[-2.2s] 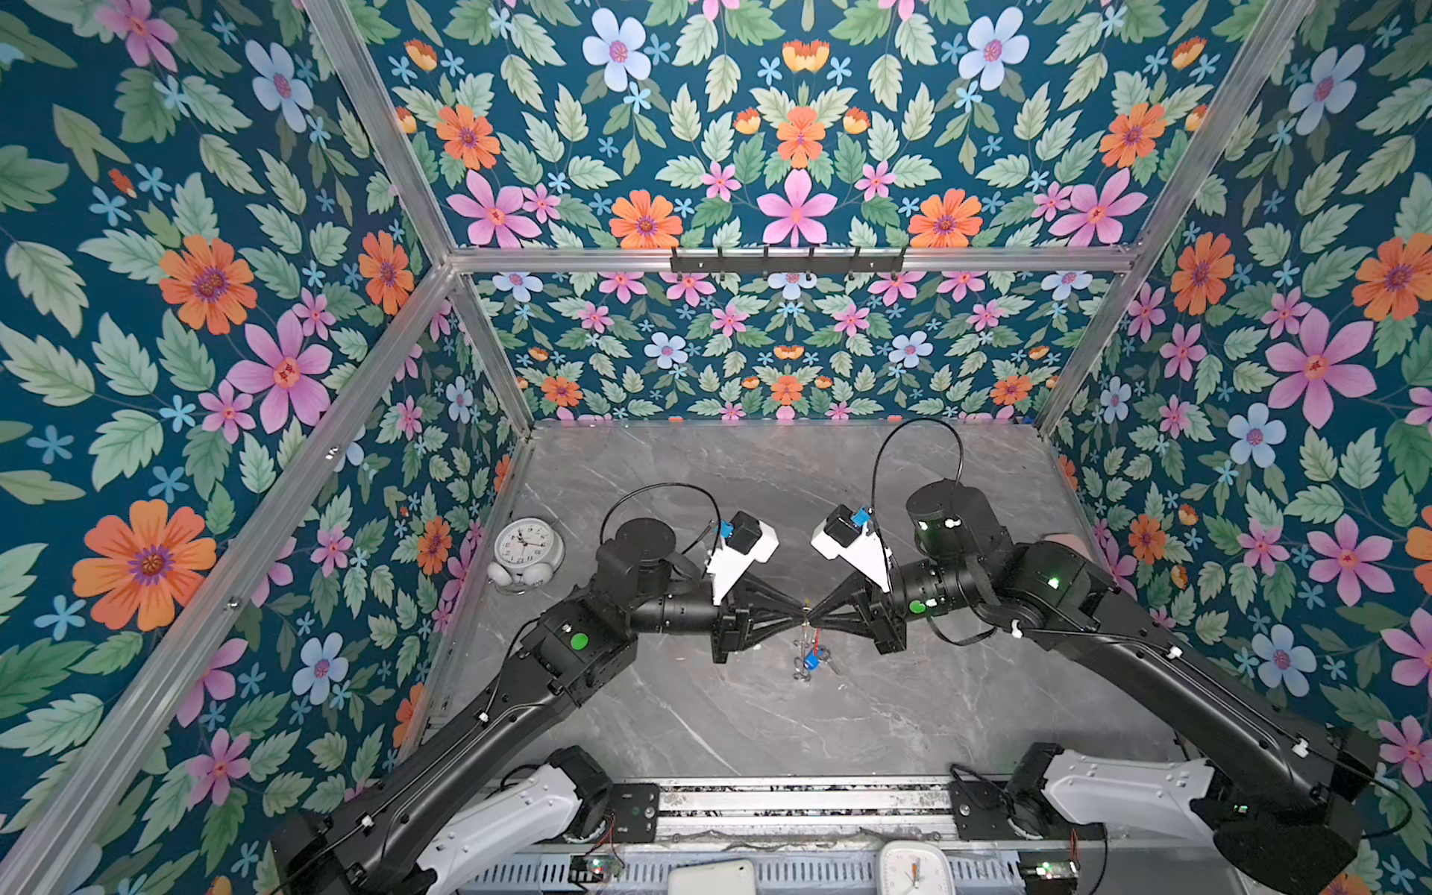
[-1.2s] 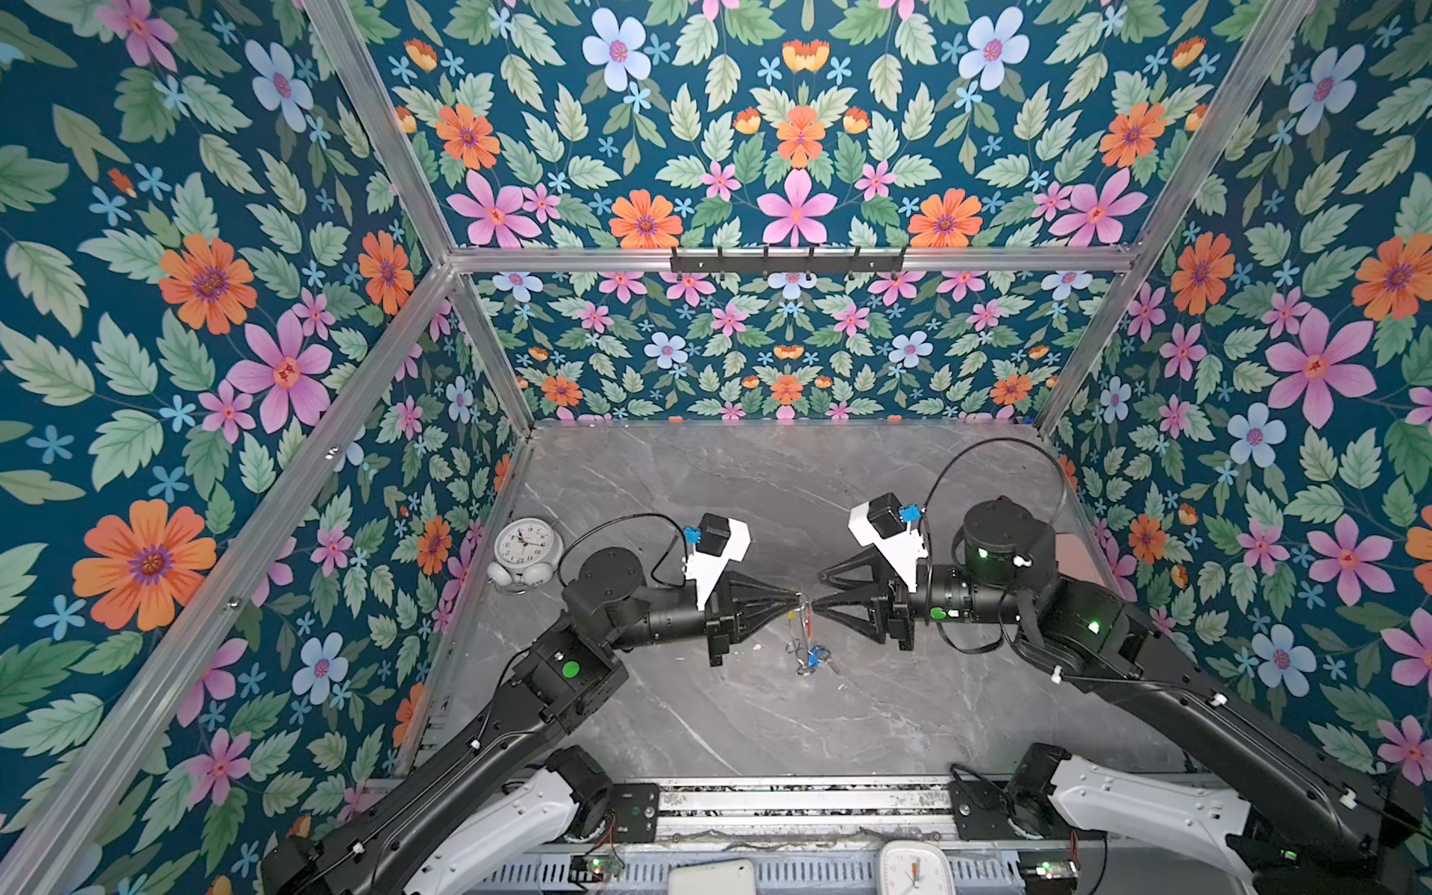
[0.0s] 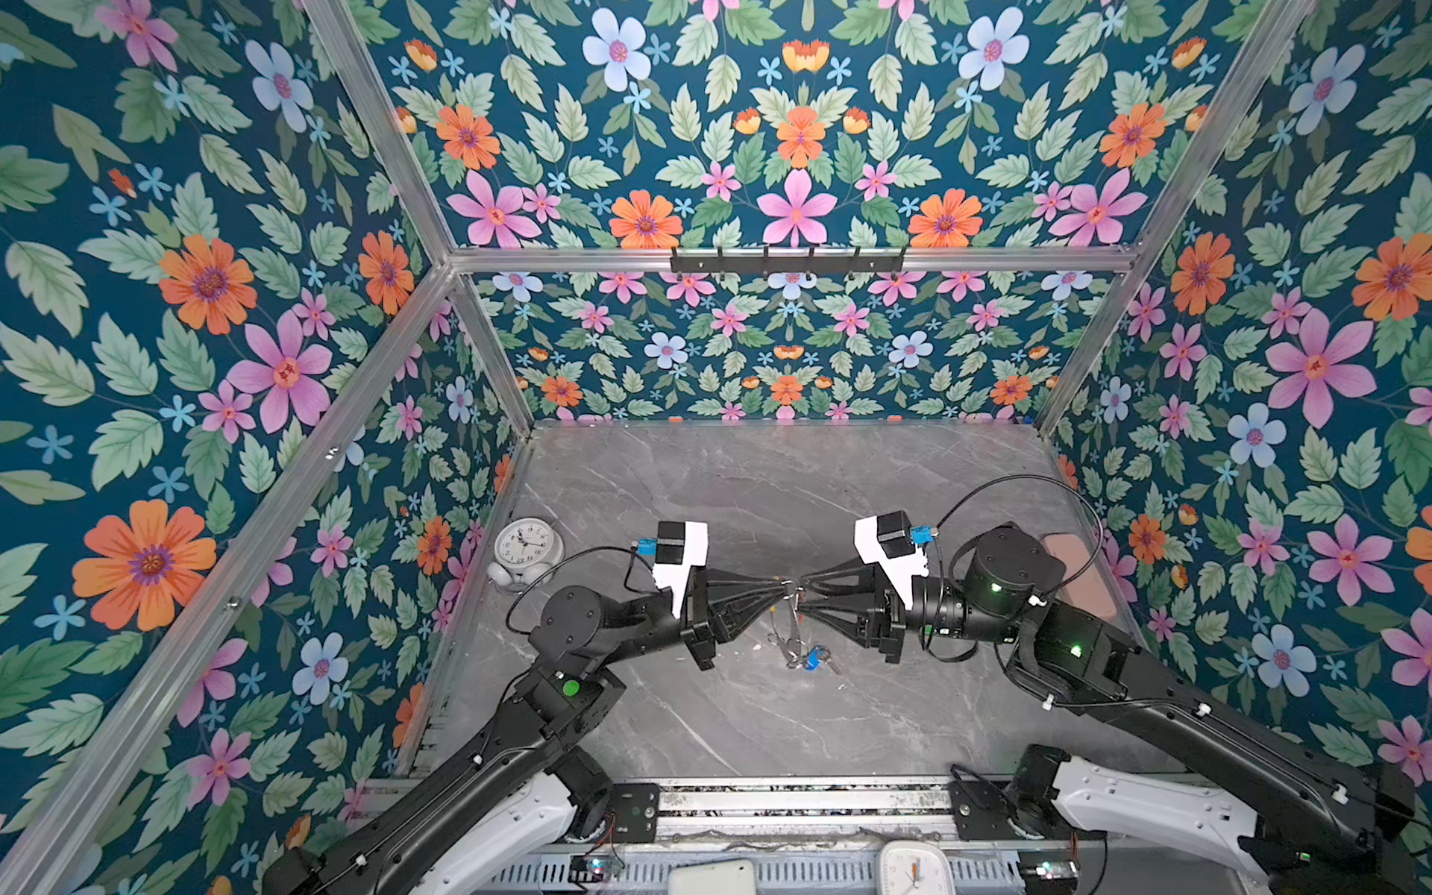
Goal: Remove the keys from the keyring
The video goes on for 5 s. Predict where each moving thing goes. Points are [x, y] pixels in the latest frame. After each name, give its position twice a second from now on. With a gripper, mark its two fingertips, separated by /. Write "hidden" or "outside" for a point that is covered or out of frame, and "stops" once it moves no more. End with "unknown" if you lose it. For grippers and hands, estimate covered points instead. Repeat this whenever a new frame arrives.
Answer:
key with red tag: [794, 606] [794, 609] [792, 611] [797, 611] [788, 600] [790, 611] [794, 611] [808, 617] [817, 625] stops
robot's left gripper: [785, 588]/[785, 588] [784, 588]/[784, 588] [788, 586]/[788, 586] [782, 587]/[782, 587] [780, 582]/[780, 582] [781, 582]/[781, 582] [780, 572]/[784, 591] [791, 579]/[798, 596] [805, 598]/[808, 606] stops

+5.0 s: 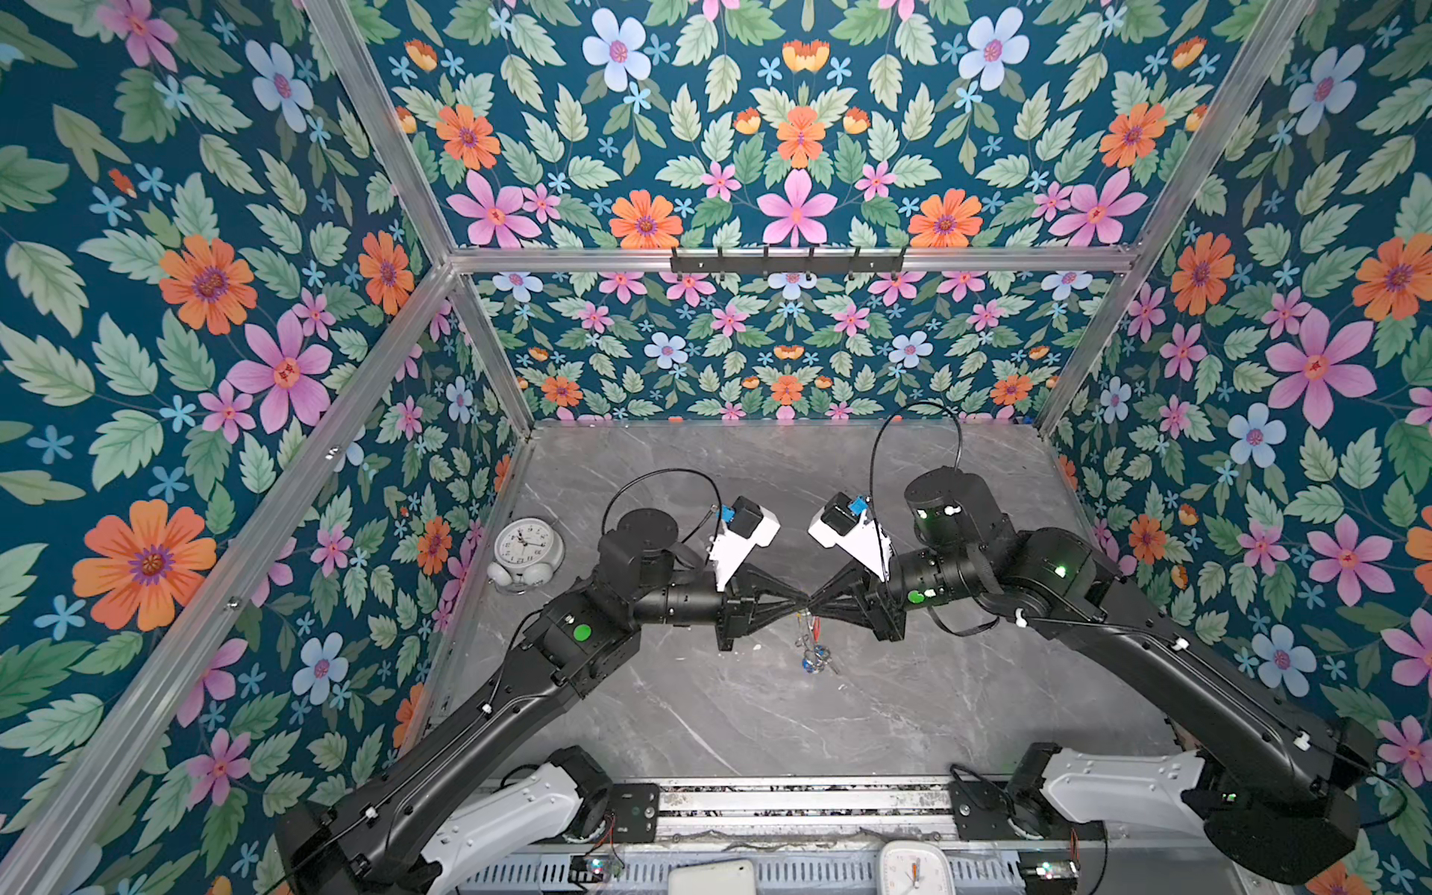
large metal keyring with yellow sleeve: [805, 629] [788, 620] [784, 609] [776, 603] [779, 604] [779, 604] [774, 602] [774, 603] [773, 604] [777, 611] [786, 620]
key with red tag: [817, 629] [792, 606] [788, 591] [788, 587] [790, 582] [797, 580] [790, 582] [785, 587] [783, 592] [783, 597] [792, 610]
robot's left gripper: [809, 603]/[809, 603] [786, 588]/[786, 588] [780, 573]/[780, 573] [782, 573]/[782, 573] [780, 573]/[780, 573] [778, 569]/[778, 570] [774, 568]/[774, 568] [774, 571]/[775, 571] [775, 572]/[775, 572] [775, 577]/[775, 577] [785, 588]/[785, 588]
robot's right gripper: [811, 608]/[813, 603] [808, 612]/[815, 585] [788, 603]/[798, 574] [778, 601]/[788, 571] [780, 595]/[786, 577] [783, 591]/[785, 584] [777, 593]/[778, 591] [769, 598]/[770, 596] [777, 613]/[783, 597] [814, 611]/[822, 585] [804, 608]/[804, 580]

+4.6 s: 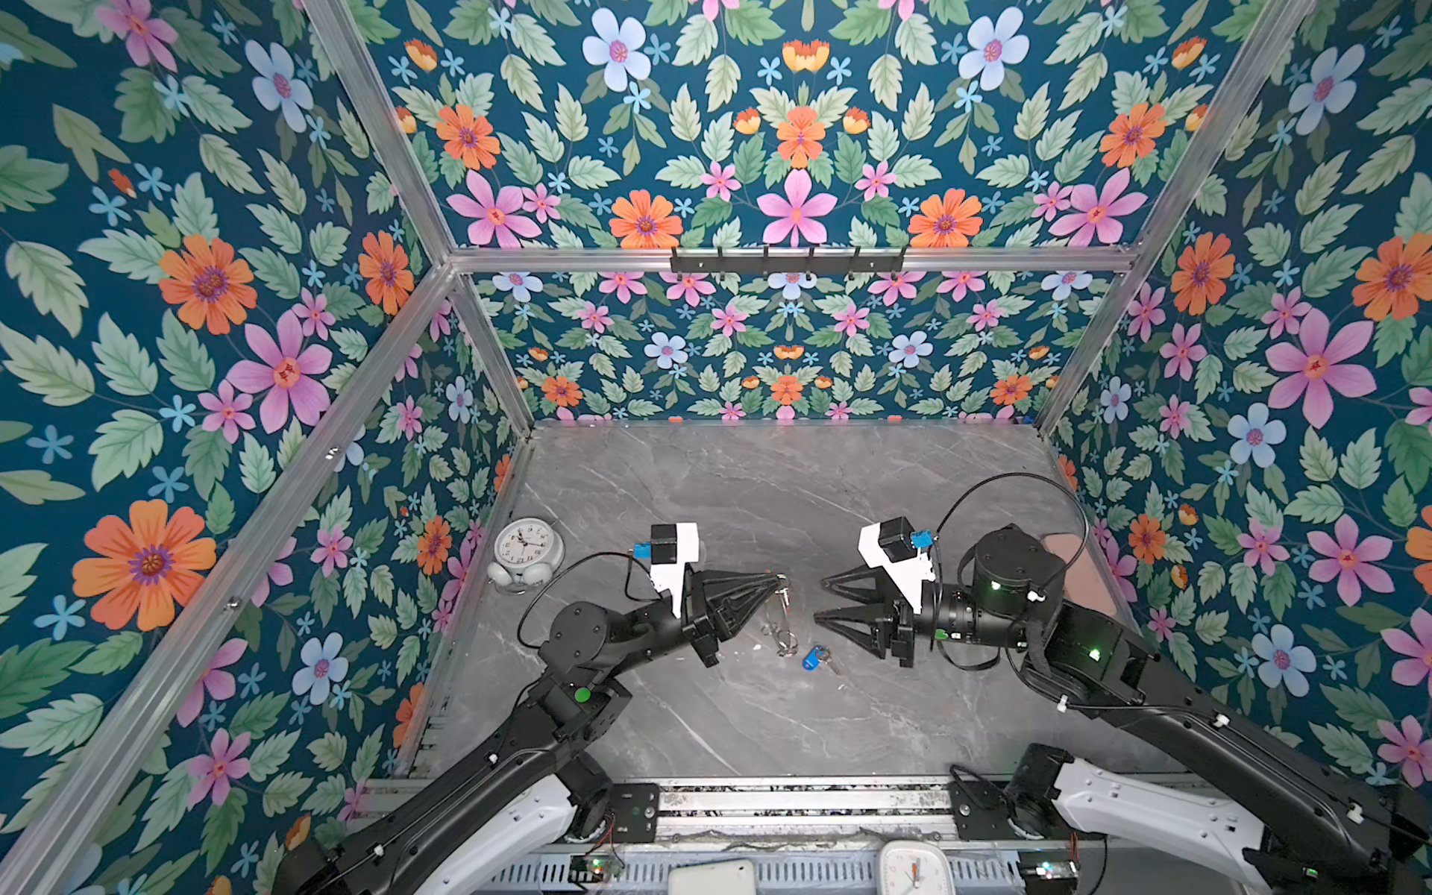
large metal keyring with yellow sleeve: [779, 613] [788, 622] [788, 620] [785, 618] [806, 622] [813, 627] [812, 633] [810, 638] [808, 638] [783, 609] [780, 607]
key with red tag: [783, 597] [794, 613] [792, 618] [792, 618] [814, 624] [822, 630] [821, 635] [819, 640] [812, 633] [790, 597] [788, 591]
robot's left gripper: [777, 579]/[777, 579] [786, 589]/[786, 589] [787, 590]/[787, 591] [787, 588]/[787, 589] [788, 579]/[794, 596] [806, 600]/[811, 615] [814, 609]/[816, 616] [817, 615]/[817, 615] [808, 609]/[808, 609] [778, 578]/[778, 578] [776, 569]/[776, 569]
robot's right gripper: [816, 615]/[822, 586] [799, 608]/[799, 582] [794, 605]/[793, 597] [793, 602]/[793, 601] [816, 604]/[816, 603] [820, 615]/[820, 614] [819, 621]/[819, 620] [818, 622]/[818, 621] [816, 612]/[823, 593] [809, 604]/[817, 578] [784, 602]/[793, 575]

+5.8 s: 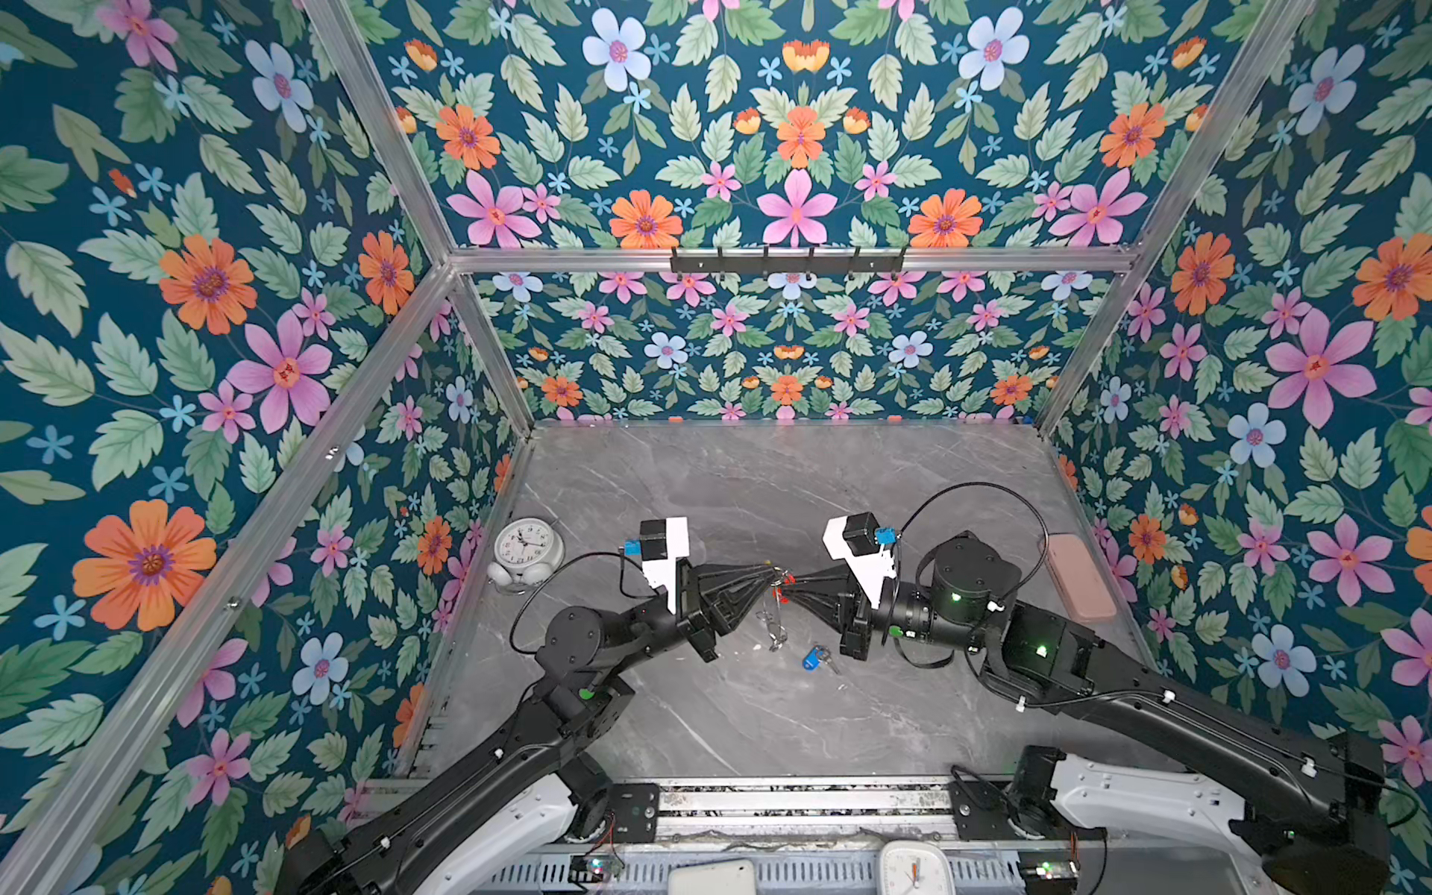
large metal keyring with yellow sleeve: [774, 604] [771, 605] [770, 606] [771, 607] [776, 608] [776, 620] [792, 626] [803, 634] stops
key with red tag: [785, 582] [784, 588] [782, 596] [781, 603] [781, 607] [783, 618] [801, 627] [812, 635] stops
robot's left gripper: [774, 570]/[774, 570] [774, 569]/[774, 570] [775, 574]/[775, 575] [777, 582]/[777, 582] [778, 585]/[778, 585] [778, 584]/[778, 584] [774, 575]/[778, 594] [779, 575]/[788, 597] [800, 601]/[806, 617] [807, 614]/[809, 620] [808, 618]/[809, 619]
robot's right gripper: [783, 587]/[784, 586] [776, 597]/[777, 595] [777, 613]/[783, 597] [808, 591]/[814, 560] [787, 600]/[786, 584] [780, 597]/[780, 596] [793, 604]/[793, 603] [815, 617]/[815, 617] stops

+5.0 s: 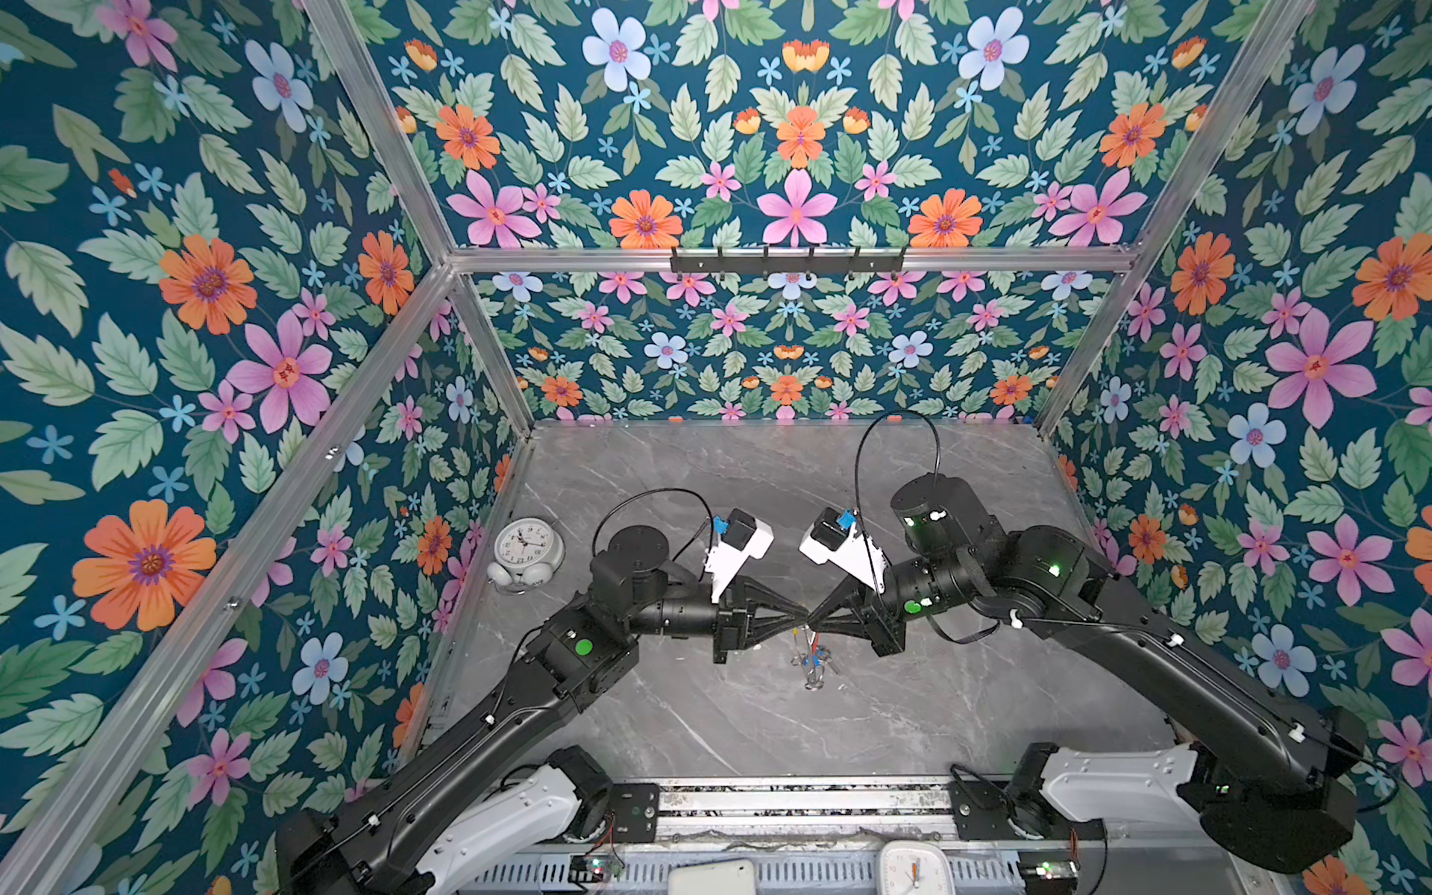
large metal keyring with yellow sleeve: [808, 642] [791, 618] [783, 609] [782, 609] [780, 606] [777, 602] [769, 604] [757, 609] stops
key with red tag: [812, 640] [798, 613] [790, 591] [790, 584] [789, 580] [785, 589] [793, 605] [825, 617] [850, 626] stops
robot's left gripper: [808, 618]/[809, 619] [796, 597]/[796, 597] [780, 573]/[780, 574] [781, 572]/[781, 573] [775, 569]/[775, 569] [774, 566]/[774, 566] [771, 567]/[771, 568] [751, 579]/[751, 579] stops
robot's right gripper: [811, 624]/[811, 623] [817, 615]/[826, 588] [795, 604]/[805, 575] [779, 601]/[792, 569] [784, 585]/[784, 584] [774, 603]/[775, 601] [777, 605]/[777, 604] [832, 568]/[833, 567] [845, 623]/[846, 623] [843, 626]/[846, 626] [845, 607]/[864, 607]

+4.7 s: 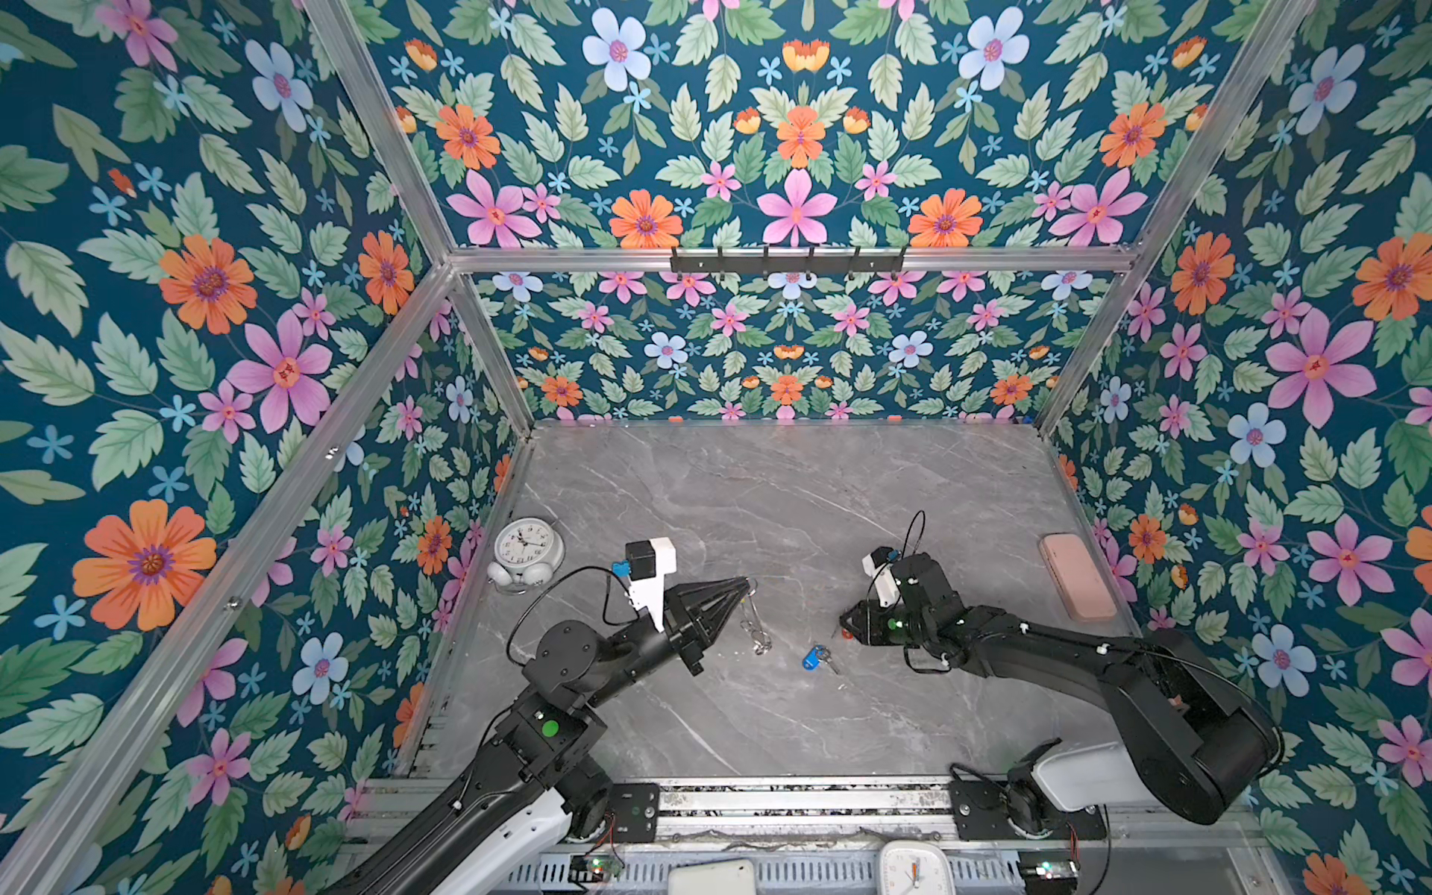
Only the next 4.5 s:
large metal keyring with yellow sleeve: [752, 613] [752, 613] [752, 606] [759, 604] [759, 602] [776, 593] [764, 612] [752, 632] stops
robot's left gripper: [748, 583]/[749, 583] [750, 582]/[750, 583] [750, 572]/[751, 572] [753, 565]/[753, 565] [755, 565]/[755, 565] [729, 544]/[762, 578] [698, 547]/[734, 584] [701, 549]/[737, 585] [694, 545]/[735, 570] [646, 519]/[705, 517]
robot's right gripper: [842, 622]/[853, 622] [848, 584]/[867, 582] [790, 591]/[809, 566] [751, 603]/[772, 577] [757, 597]/[759, 595] [778, 586]/[779, 585] [756, 607]/[757, 606] [740, 615]/[754, 612] [772, 590]/[809, 580] [826, 558]/[871, 548]

